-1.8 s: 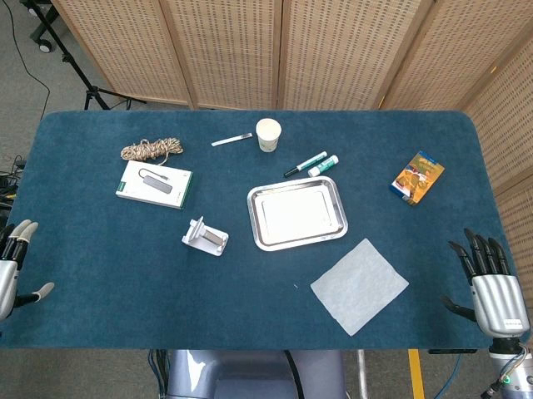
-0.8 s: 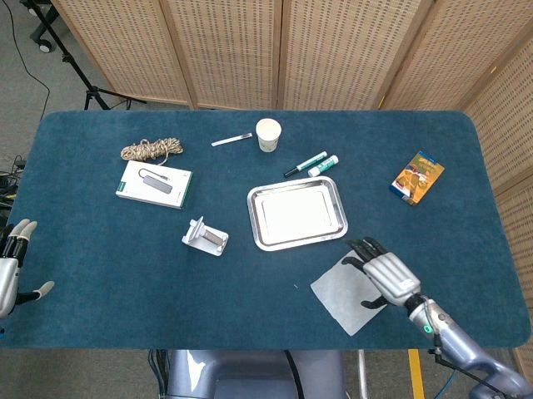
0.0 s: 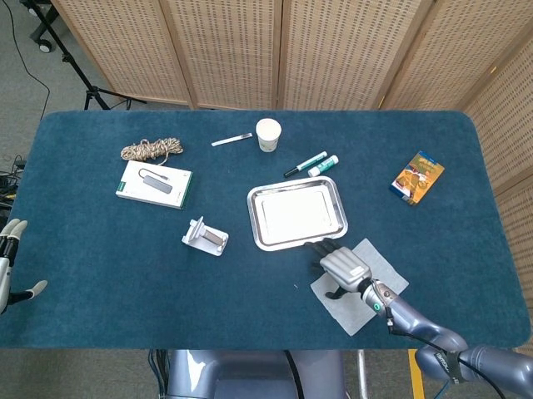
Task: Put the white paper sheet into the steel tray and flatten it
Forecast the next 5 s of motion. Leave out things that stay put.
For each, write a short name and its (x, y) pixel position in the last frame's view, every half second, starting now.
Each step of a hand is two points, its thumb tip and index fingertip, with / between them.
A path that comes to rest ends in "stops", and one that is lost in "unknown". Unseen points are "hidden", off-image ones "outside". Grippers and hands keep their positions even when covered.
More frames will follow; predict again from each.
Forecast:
white paper sheet: (359, 286) (361, 287) (338, 278) (303, 239) (292, 222) (296, 215) stops
left robot hand: (47, 282)/(27, 221) (45, 282)/(25, 221) (43, 283)/(22, 222) (42, 279)/(18, 219) (41, 274)/(19, 214) (41, 272)/(19, 214) (41, 272)/(18, 214) (45, 275)/(23, 216) stops
right robot hand: (326, 294)/(312, 267) (325, 288)/(317, 272) (314, 269)/(312, 257) (281, 225)/(274, 208) (263, 209)/(254, 197) (261, 207)/(252, 197) (259, 194)/(246, 165) (266, 207)/(250, 183) (280, 220)/(263, 201) (315, 233)/(301, 214) (316, 227)/(304, 210)

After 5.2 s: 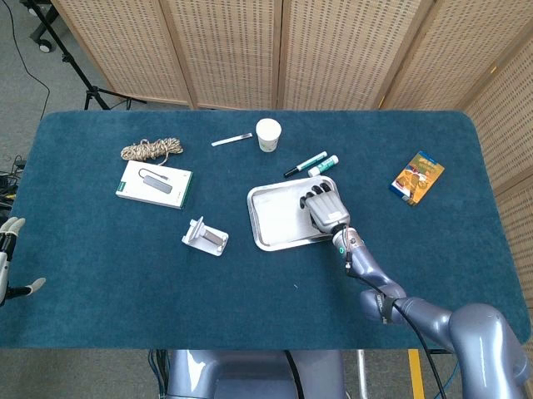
right robot hand: (313, 224)/(301, 207) (321, 223)/(311, 206) (327, 228)/(318, 209) (325, 225)/(316, 205) (311, 229)/(304, 208) (300, 239)/(289, 218) (300, 250)/(290, 234) (299, 248)/(289, 232) (296, 248)/(286, 233) (293, 247)/(285, 232) (289, 248)/(281, 233)

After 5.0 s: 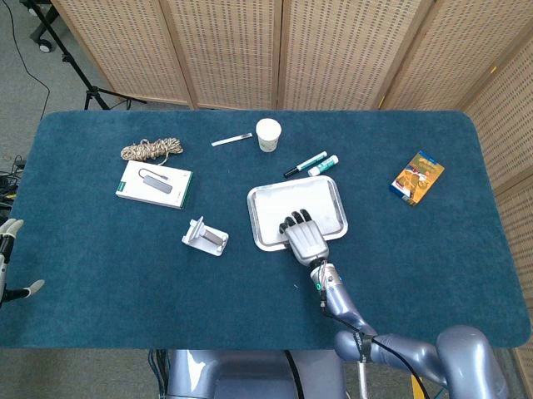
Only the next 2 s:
left robot hand: (44, 281)/(23, 220) (43, 281)/(22, 220) (43, 283)/(23, 222) (42, 288)/(21, 226) (38, 294)/(12, 234)
right robot hand: (289, 248)/(281, 233) (284, 246)/(274, 224) (291, 244)/(276, 202) (345, 250)/(337, 197) (408, 278)/(411, 218)

